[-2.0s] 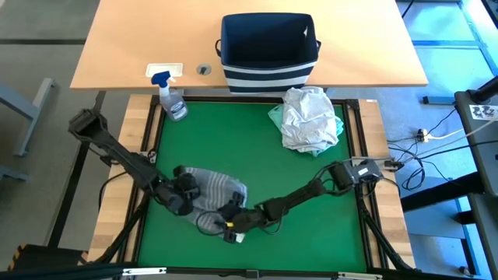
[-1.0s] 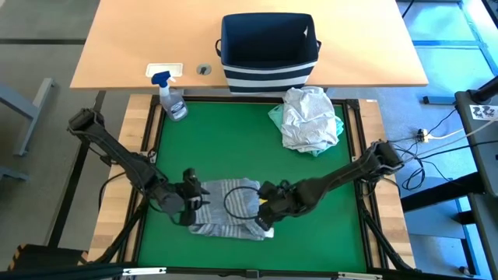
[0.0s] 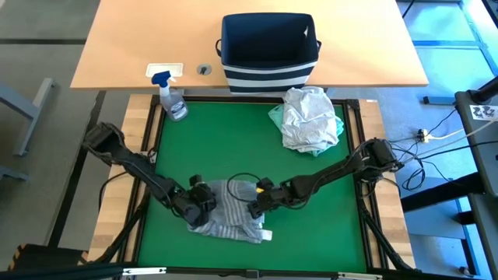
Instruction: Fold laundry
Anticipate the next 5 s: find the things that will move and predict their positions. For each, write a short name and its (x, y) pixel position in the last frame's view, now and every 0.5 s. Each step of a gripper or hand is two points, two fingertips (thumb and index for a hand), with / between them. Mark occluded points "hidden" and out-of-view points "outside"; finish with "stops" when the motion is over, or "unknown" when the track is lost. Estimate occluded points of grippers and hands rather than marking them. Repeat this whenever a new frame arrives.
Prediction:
robot's right gripper: (249, 210)/(261, 204) (255, 208)/(267, 202) (252, 212)/(264, 205) (239, 215)/(250, 209) (250, 218)/(259, 211) (263, 221)/(273, 212) (257, 217)/(269, 210) (253, 218)/(266, 211) (246, 218)/(259, 211) (231, 223)/(242, 218) (233, 218)/(242, 216)

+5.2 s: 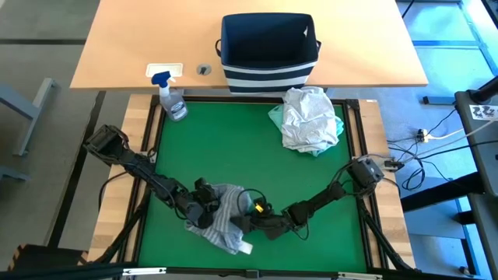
grey striped cloth: (219, 216) (220, 217) (220, 217) (221, 215) (227, 218) (246, 208) (283, 178) (312, 149) (309, 124) (310, 114) (309, 114)
robot's left gripper: (219, 201)/(220, 208) (219, 201)/(220, 208) (219, 202)/(220, 208) (219, 201)/(220, 208) (217, 201)/(217, 208) (209, 187)/(209, 195) (213, 172)/(214, 179) (215, 152)/(218, 157) (213, 140)/(217, 145) (211, 133)/(215, 138) (210, 133)/(214, 137)
robot's right gripper: (229, 217)/(237, 213) (226, 222)/(233, 217) (226, 219)/(232, 214) (224, 209)/(231, 206) (228, 214)/(229, 213) (260, 207)/(261, 206) (302, 175)/(302, 173) (317, 135)/(317, 133) (316, 107)/(316, 105) (316, 93)/(316, 91) (321, 94)/(325, 88)

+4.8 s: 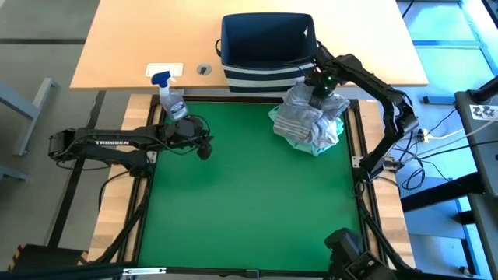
grey striped cloth: (309, 114) (309, 113) (310, 114) (288, 131) (261, 152) (257, 158) (255, 160) (251, 158) stops
white cloth: (309, 121) (309, 121) (309, 121) (290, 137) (267, 157) (261, 163) (259, 164) (253, 166) (249, 167) stops
turquoise cloth: (307, 127) (307, 127) (307, 127) (288, 144) (265, 165) (258, 171) (257, 173) (250, 174) (246, 174) stops
robot's left gripper: (210, 133)/(214, 137) (211, 133)/(215, 138) (211, 133)/(215, 138) (211, 134)/(215, 139) (214, 132)/(218, 137) (229, 130)/(233, 136) (246, 159)/(249, 164) (238, 152)/(238, 158) (239, 141)/(240, 148) (251, 147)/(252, 154) (246, 155)/(247, 162)
robot's right gripper: (315, 97)/(316, 94) (323, 88)/(332, 79) (313, 102)/(321, 97) (301, 129)/(308, 125) (267, 149)/(274, 146) (267, 143)/(272, 136) (284, 132)/(289, 126) (277, 170)/(282, 164) (289, 163)/(293, 156) (283, 155)/(290, 147) (268, 160)/(280, 153)

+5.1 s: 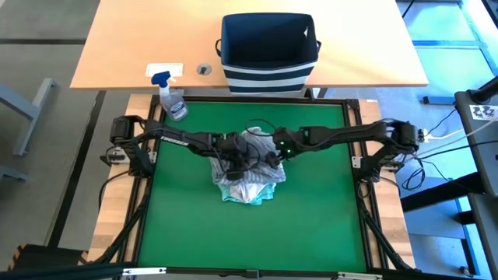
grey striped cloth: (248, 159) (247, 159) (247, 158) (241, 160) (241, 161) (240, 162) (239, 162) (239, 163) (240, 164) stops
robot's left gripper: (245, 156)/(245, 163) (245, 158)/(246, 165) (246, 158)/(246, 164) (245, 158)/(246, 164) (245, 157)/(246, 163) (223, 135)/(225, 142) (214, 124)/(218, 131) (214, 127)/(223, 141) (213, 146)/(224, 155) (204, 172)/(219, 171) (204, 177)/(219, 176)
robot's right gripper: (266, 161)/(279, 154) (264, 164)/(279, 159) (259, 167)/(270, 167) (247, 172)/(257, 171) (250, 171)/(255, 170) (250, 170)/(254, 168) (249, 172)/(253, 169) stops

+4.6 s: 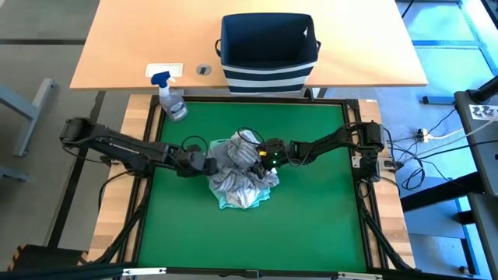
grey striped cloth: (241, 165) (243, 165) (244, 166) (246, 166) (251, 155) (260, 112) (264, 49) (265, 26) (266, 36) (266, 41) (266, 43)
white cloth: (245, 172) (245, 173) (246, 173) (247, 174) (250, 163) (257, 123) (261, 63) (262, 38) (265, 44) stops
turquoise cloth: (240, 175) (241, 175) (241, 176) (242, 177) (247, 166) (254, 126) (258, 65) (260, 42) (261, 49) (261, 53) hidden
hand on the left: outside outside outside outside outside outside outside (225, 224)/(213, 212) (232, 215)/(220, 204) (237, 215)/(221, 201) (229, 216)/(214, 203)
hand on the right: outside outside outside outside outside outside outside (295, 222)/(307, 212) (291, 216)/(303, 205) (286, 217)/(303, 203) (294, 218)/(313, 205)
robot's left gripper: (204, 173)/(219, 172) (205, 177)/(219, 176) (214, 180)/(226, 181) (225, 183)/(232, 184) (234, 172)/(236, 173) (249, 129)/(251, 130) (251, 59)/(253, 60) (252, 24)/(253, 24) (254, 44)/(256, 44) (250, 42)/(255, 43) (246, 39)/(252, 43)
robot's right gripper: (249, 175)/(253, 171) (250, 175)/(253, 171) (249, 174)/(253, 171) (250, 175)/(253, 172) (251, 167)/(254, 163) (263, 128)/(267, 124) (271, 60)/(276, 56) (273, 24)/(278, 22) (273, 45)/(278, 45) (275, 50)/(285, 49) (280, 47)/(293, 45)

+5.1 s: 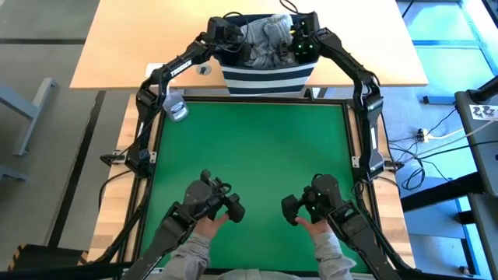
grey striped cloth: (266, 43) (266, 45) (267, 52) stops
hand on the left: (228, 216)/(212, 203) (221, 220)/(204, 206) (210, 220)/(193, 208) (204, 226)/(187, 217) (192, 253)/(174, 244) outside outside outside outside outside outside
hand on the right: (296, 219)/(314, 205) (298, 220)/(317, 207) (306, 221)/(326, 209) (322, 228)/(340, 219) (341, 266)/(358, 256) outside outside outside outside outside outside
robot's left gripper: (246, 39)/(252, 43) (240, 41)/(246, 46) (229, 32)/(237, 36) (231, 33)/(239, 39) (228, 30)/(234, 38) (220, 62)/(226, 72) (217, 105)/(221, 115) (212, 133)/(213, 144) (202, 144)/(202, 153) (198, 144)/(198, 154) (198, 145)/(197, 155)
robot's right gripper: (281, 47)/(293, 45) (281, 48)/(293, 46) (288, 40)/(302, 37) (304, 36)/(320, 30) (309, 40)/(320, 34) (319, 73)/(321, 71) (316, 112)/(318, 110) (313, 129)/(314, 127) (316, 135)/(316, 134) stops

